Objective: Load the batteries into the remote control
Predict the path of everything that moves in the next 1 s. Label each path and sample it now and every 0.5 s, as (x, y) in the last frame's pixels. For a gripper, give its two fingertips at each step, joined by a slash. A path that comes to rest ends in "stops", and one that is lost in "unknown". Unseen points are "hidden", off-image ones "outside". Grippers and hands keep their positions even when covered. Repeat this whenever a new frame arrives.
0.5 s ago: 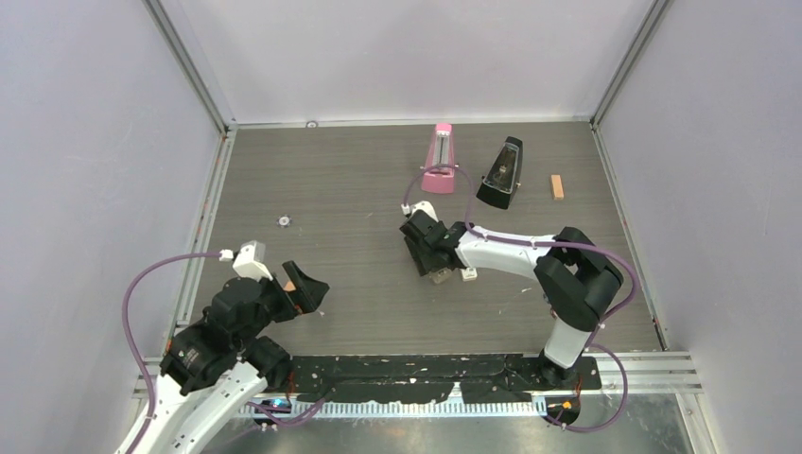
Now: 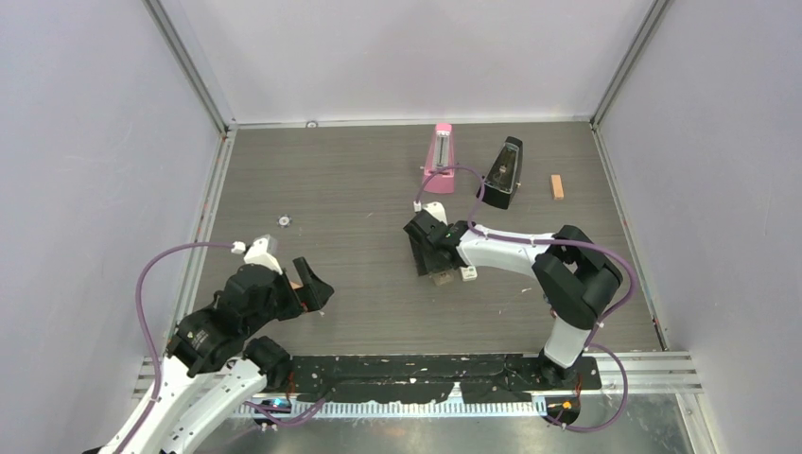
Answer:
robot's left gripper: (297, 297)/(331, 288) (294, 300)/(329, 292) (256, 289)/(293, 285)
robot's right gripper: (426, 268)/(449, 262) (428, 249)/(464, 244) (528, 235)/(567, 240)

